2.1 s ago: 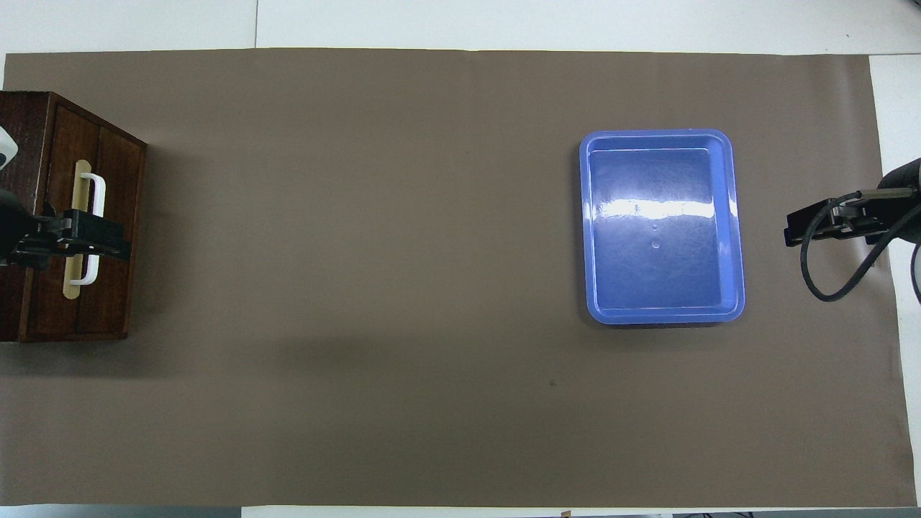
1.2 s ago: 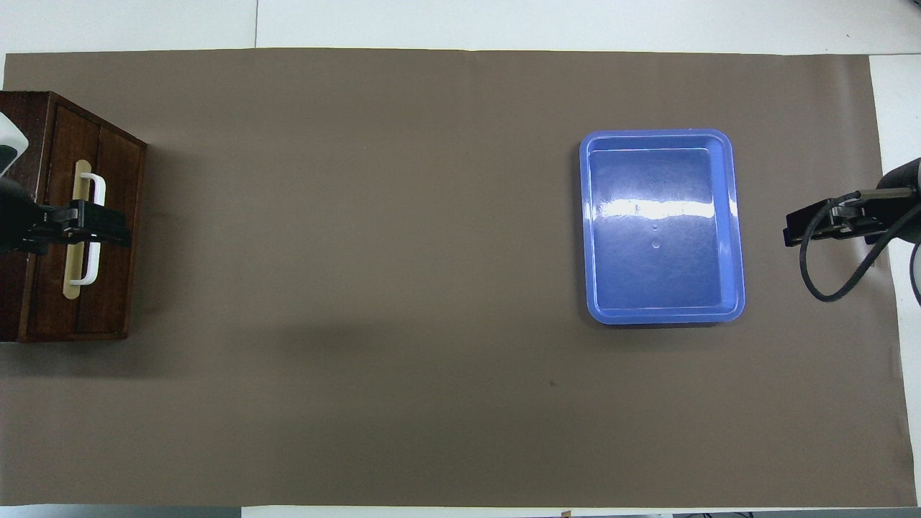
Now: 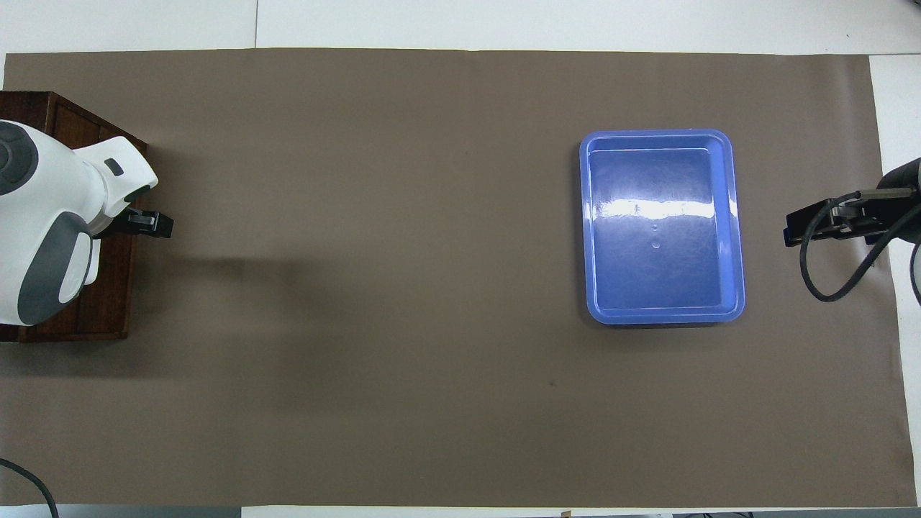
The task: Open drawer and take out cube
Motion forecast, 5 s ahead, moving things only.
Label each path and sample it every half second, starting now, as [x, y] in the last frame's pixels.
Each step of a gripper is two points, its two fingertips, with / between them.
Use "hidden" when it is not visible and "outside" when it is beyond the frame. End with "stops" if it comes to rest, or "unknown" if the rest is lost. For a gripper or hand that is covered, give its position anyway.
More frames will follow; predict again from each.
wooden drawer with white handle: [14, 217] [14, 217] [14, 217] [54, 217] [95, 217] [103, 217] stops
robot's left gripper: [154, 227]/[87, 217] [156, 227]/[91, 217] [158, 219]/[95, 208] [199, 208]/[139, 193] [246, 203]/[187, 190] [253, 198]/[194, 187] [250, 187]/[189, 177] [246, 177]/[181, 168] [203, 156]/[136, 174] [117, 145]/[80, 199] [85, 165]/[86, 224]
robot's right gripper: [867, 235]/[791, 237] [867, 235]/[791, 237] [881, 234]/[805, 234] [890, 228]/[817, 207] [784, 230]/[735, 180] [713, 232]/[684, 172] [665, 232]/[648, 169] [622, 224]/[612, 160] [534, 217]/[522, 158] [520, 219]/[509, 160] [532, 215]/[518, 156]

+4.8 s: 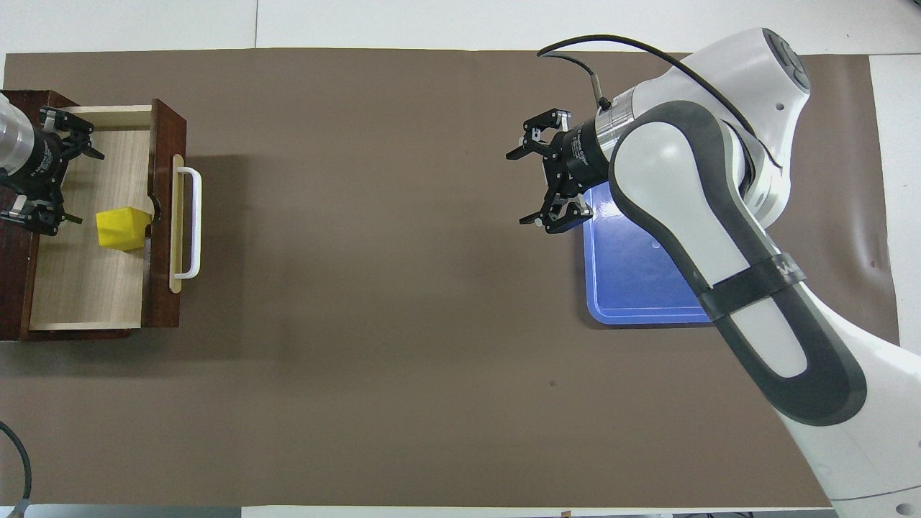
yellow cube: [124, 229] [124, 229] [124, 229] [124, 229] [123, 221] [144, 196] [229, 191] [346, 215] [375, 215] [399, 216] [399, 216]
robot's left gripper: [92, 155]/[72, 215] [76, 175]/[88, 232] [95, 197]/[108, 253] [103, 204]/[116, 259] [106, 209]/[120, 240] [89, 180]/[104, 214] [216, 168]/[223, 206] [343, 201]/[345, 236] [381, 199]/[386, 232] stops
robot's right gripper: [524, 218]/[511, 159] [535, 207]/[524, 147] [525, 202]/[519, 142] [513, 211]/[505, 152] [503, 218]/[494, 158] [507, 220]/[498, 162] [522, 212]/[515, 153] [522, 232]/[513, 176] [497, 240]/[486, 184] [459, 240]/[450, 182] [445, 232]/[437, 174]

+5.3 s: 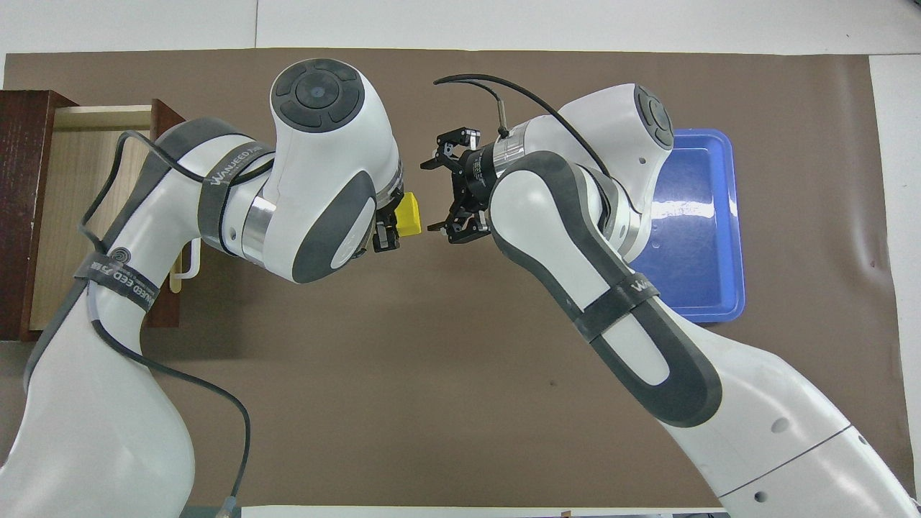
wooden drawer with white handle: [104, 217] [104, 217] [104, 217] [104, 217] [104, 217] [104, 217] [104, 217] [104, 217] [97, 217] [66, 217] [24, 217]
yellow cube: [399, 216] [400, 214] [400, 214] [400, 214] [399, 212] [401, 208] [411, 199] [455, 185] [580, 164] [633, 165] [635, 167]
robot's left gripper: [385, 198]/[391, 231] [385, 197]/[391, 230] [385, 196]/[391, 229] [386, 195]/[391, 229] [384, 194]/[390, 227] [383, 194]/[388, 227] [338, 162]/[348, 220] [249, 157]/[251, 213] [181, 157]/[180, 213] [137, 156]/[133, 212] [72, 158]/[66, 215]
robot's right gripper: [432, 225]/[425, 168] [421, 233]/[415, 178] [421, 232]/[415, 179] [411, 235]/[407, 185] [408, 228]/[406, 195] [406, 228]/[404, 195] [401, 227]/[399, 193] [455, 201]/[454, 168] [590, 183]/[588, 150] [646, 182]/[647, 150] [632, 187]/[633, 158]

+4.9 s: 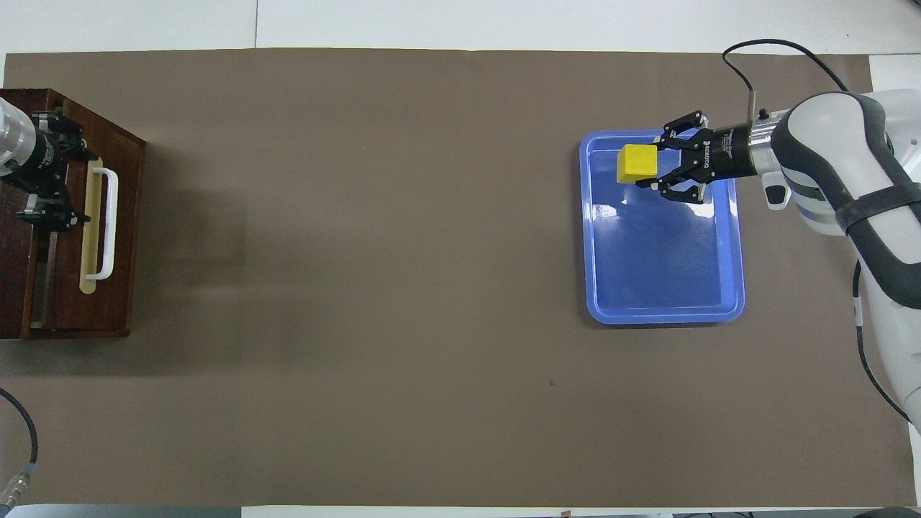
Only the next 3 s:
yellow cube: [638, 164] [630, 173] [625, 178] stops
robot's left gripper: [86, 157]/[80, 214] [76, 158]/[67, 215] [84, 164]/[58, 226] [117, 196]/[55, 244] [125, 227]/[50, 251] [118, 251]/[40, 262] [116, 238]/[37, 249]
robot's right gripper: [637, 182]/[638, 152] [629, 192]/[629, 163] [625, 196]/[624, 168] [630, 204]/[629, 159] [654, 194]/[653, 143] [711, 202]/[701, 142] [787, 247]/[733, 199]

